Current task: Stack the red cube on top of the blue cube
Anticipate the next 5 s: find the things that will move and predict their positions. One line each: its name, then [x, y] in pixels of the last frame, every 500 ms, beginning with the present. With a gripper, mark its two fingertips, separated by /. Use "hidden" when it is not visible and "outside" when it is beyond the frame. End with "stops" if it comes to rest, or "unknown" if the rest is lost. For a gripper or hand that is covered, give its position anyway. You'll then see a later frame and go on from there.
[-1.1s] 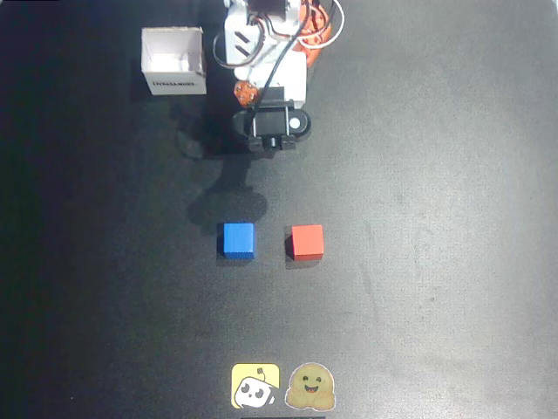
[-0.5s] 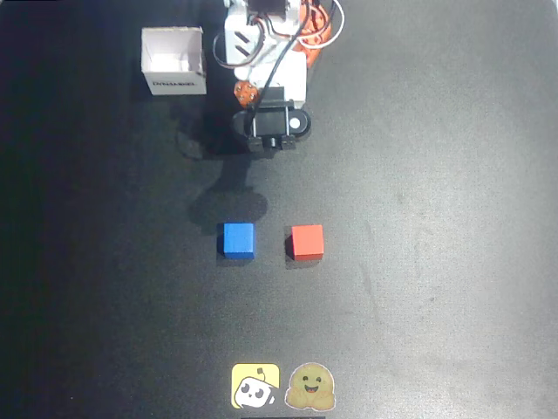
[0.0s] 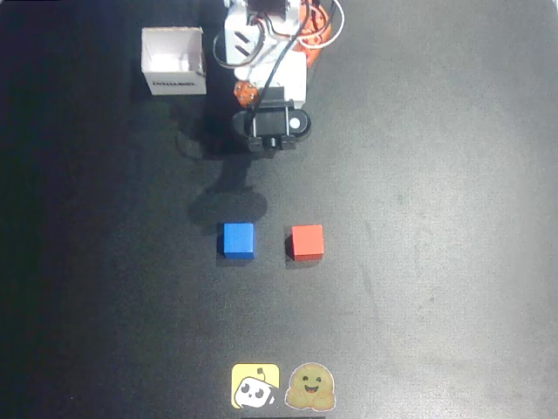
red cube: [307, 242] [307, 242] [307, 242] [307, 242] [307, 242] [307, 242] [295, 233] [281, 222] [267, 211] [241, 208] [240, 209]
orange and white gripper: [270, 141]/[280, 141] [272, 141]/[282, 141] [281, 168]/[292, 167] [289, 194]/[302, 193] [298, 220]/[312, 219] [281, 238]/[324, 234] [270, 233]/[314, 230] [260, 223]/[299, 222] [250, 212]/[284, 213] [224, 207]/[258, 211] [223, 208]/[257, 212]

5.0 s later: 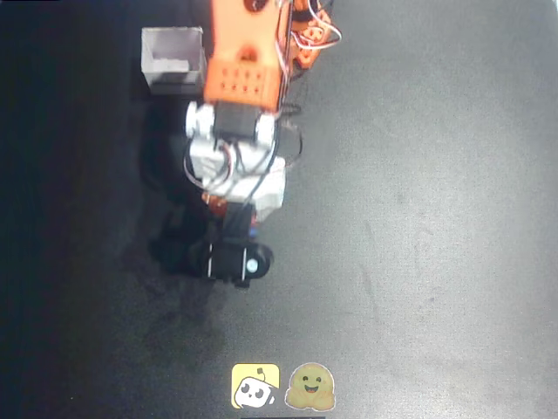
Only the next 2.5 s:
red cube: [240, 209] [237, 228] [236, 232] [240, 233] hidden [240, 233]
orange and white gripper: [223, 208]/[257, 212] [221, 227]/[255, 232] [221, 230]/[254, 236] [207, 232]/[261, 239] [221, 197]/[264, 203] [266, 156]/[276, 157]

